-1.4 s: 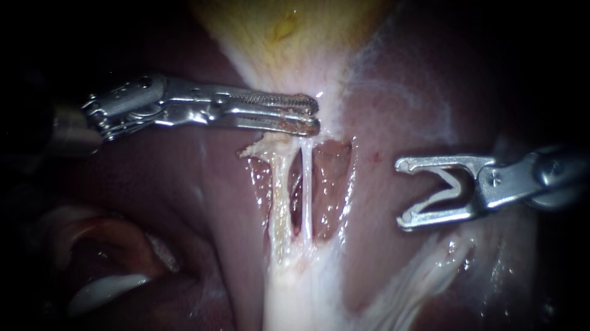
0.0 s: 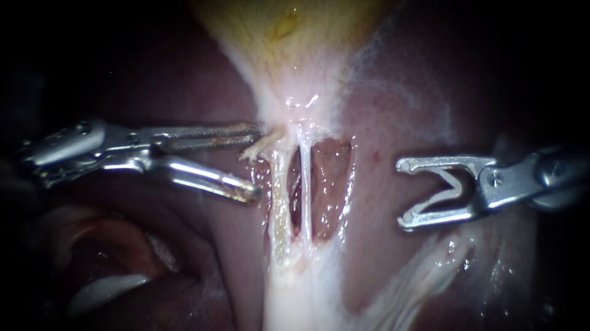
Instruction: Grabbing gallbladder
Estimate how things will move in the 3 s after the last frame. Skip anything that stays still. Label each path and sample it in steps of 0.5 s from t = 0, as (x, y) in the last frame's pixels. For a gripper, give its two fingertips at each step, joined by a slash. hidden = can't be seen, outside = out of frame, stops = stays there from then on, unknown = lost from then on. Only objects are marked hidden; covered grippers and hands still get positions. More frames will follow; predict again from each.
yellow gallbladder: (296, 48) (296, 47) (296, 47) (295, 47) (291, 45) (286, 42) (284, 41)
left gripper: (262, 132)/(259, 193) (265, 117)/(266, 177) (266, 112)/(268, 167) (263, 126)/(264, 151) (245, 126)/(245, 133) (218, 111)/(218, 118) (214, 108)/(214, 115)

